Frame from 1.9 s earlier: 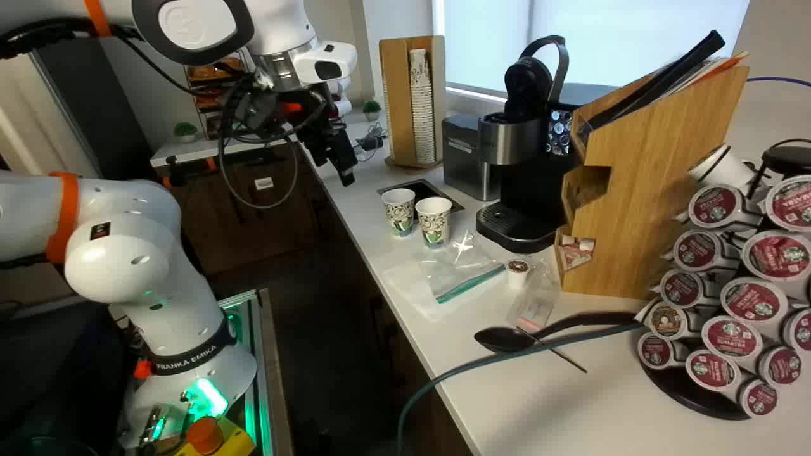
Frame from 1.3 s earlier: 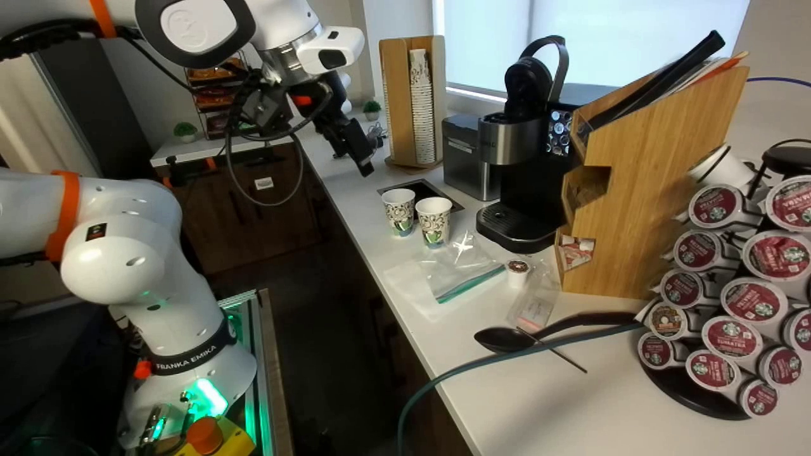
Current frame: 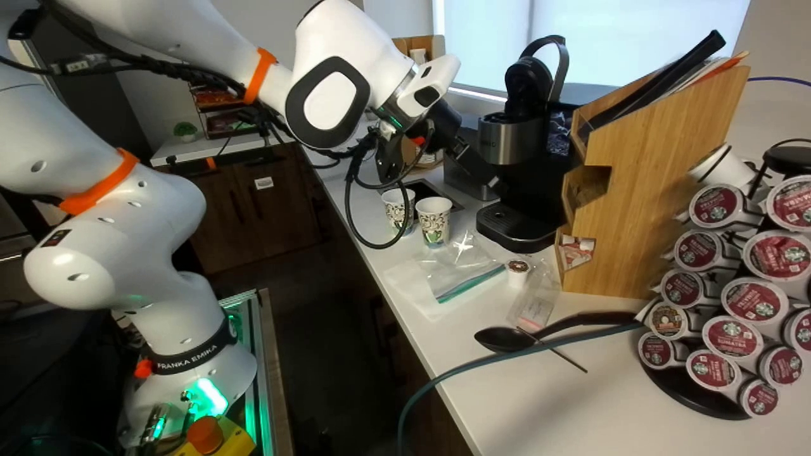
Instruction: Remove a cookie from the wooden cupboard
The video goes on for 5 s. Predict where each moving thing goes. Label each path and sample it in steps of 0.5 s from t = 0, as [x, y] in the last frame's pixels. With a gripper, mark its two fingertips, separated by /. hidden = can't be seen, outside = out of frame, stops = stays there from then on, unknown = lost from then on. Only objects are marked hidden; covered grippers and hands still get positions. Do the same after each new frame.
gripper: [503, 192]/[484, 177] [532, 210]/[516, 194] [510, 230]/[506, 214] [512, 231]/[514, 213] [530, 226]/[532, 207] [546, 224]/[544, 205] [546, 228]/[544, 209] [559, 223]/[553, 207] [580, 229]/[574, 215] [589, 235]/[582, 222] [596, 246]/[588, 232]

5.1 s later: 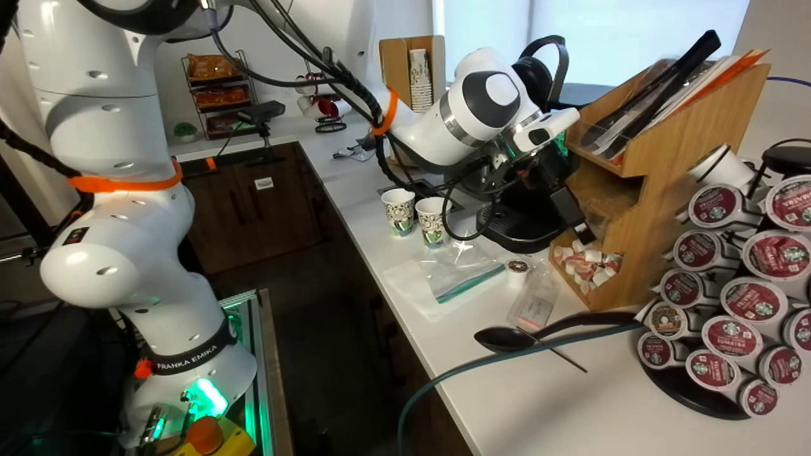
gripper: [591, 241]/[581, 227] [558, 229]/[541, 210] [553, 223]/[536, 201] [564, 203]/[547, 180] [575, 205]/[554, 183] [593, 193]/[564, 177] [598, 198]/[566, 186] [600, 203]/[571, 188] [597, 205]/[575, 190] [594, 204]/[579, 193] [589, 203]/[585, 201]

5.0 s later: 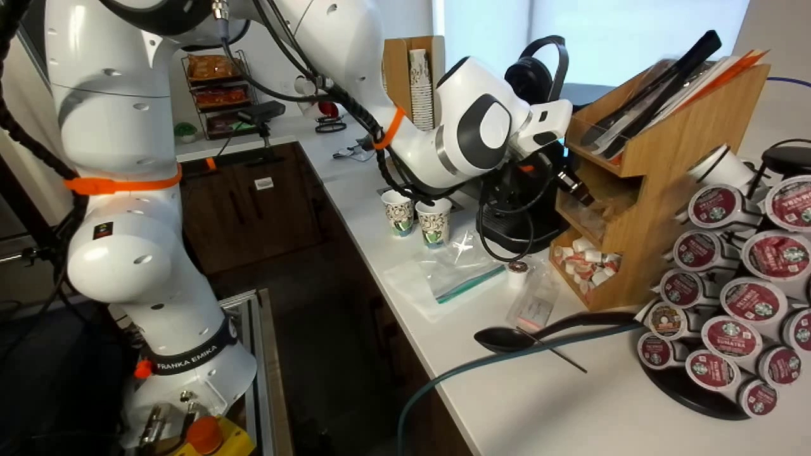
gripper: [589, 203]/[585, 201] [595, 198]/[595, 198] [594, 200]/[587, 192] [594, 203]/[575, 184] [614, 197]/[589, 179] [609, 203]/[584, 188] [611, 207]/[594, 199] [603, 207]/[603, 207] [604, 201]/[604, 200] [608, 204]/[593, 195] [602, 195]/[581, 183]

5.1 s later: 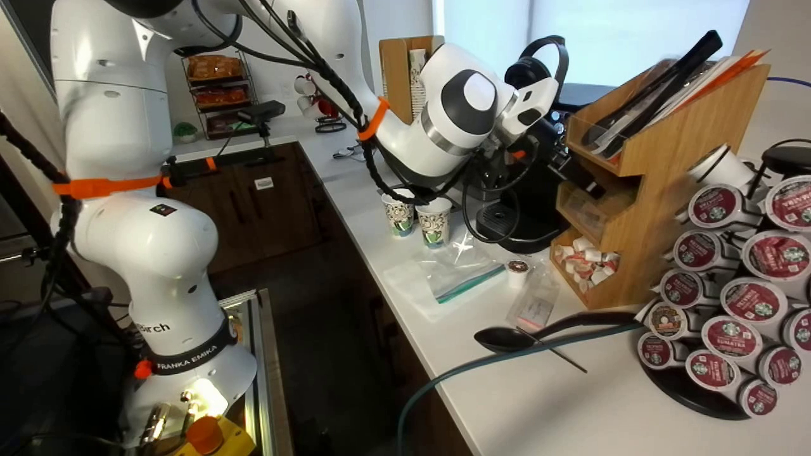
small brown packet: hidden hidden hidden hidden hidden hidden hidden [603, 202] [593, 201] [578, 208] [561, 234]
gripper: [600, 196]/[580, 184] [590, 205]/[573, 194] [590, 208]/[574, 197] [598, 199]/[580, 188] [601, 208]/[587, 200] [601, 210]/[595, 207] [605, 204]/[604, 203] [607, 192]/[607, 191] [586, 193]/[586, 193] [576, 192]/[575, 192] [564, 221]/[564, 221]

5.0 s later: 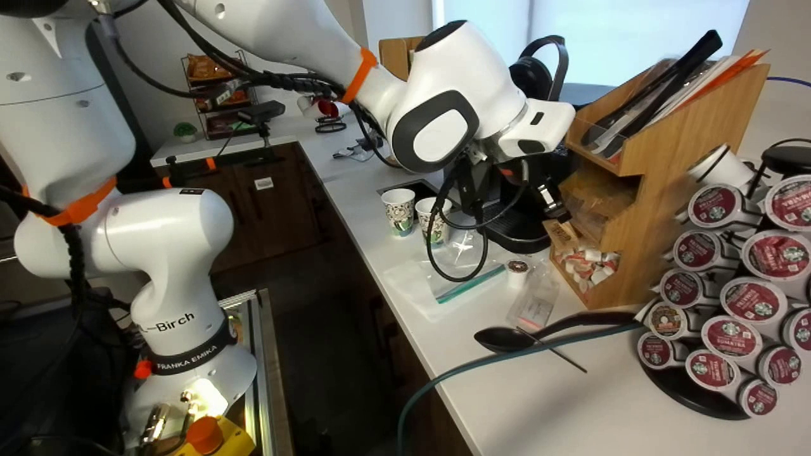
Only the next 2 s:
small brown packet: [561, 234] [506, 239] [456, 258] [440, 274] [417, 301]
gripper: [564, 221]/[564, 221] [514, 226]/[514, 225] [467, 247]/[467, 246] [456, 253]/[456, 252] [456, 272]/[449, 259]

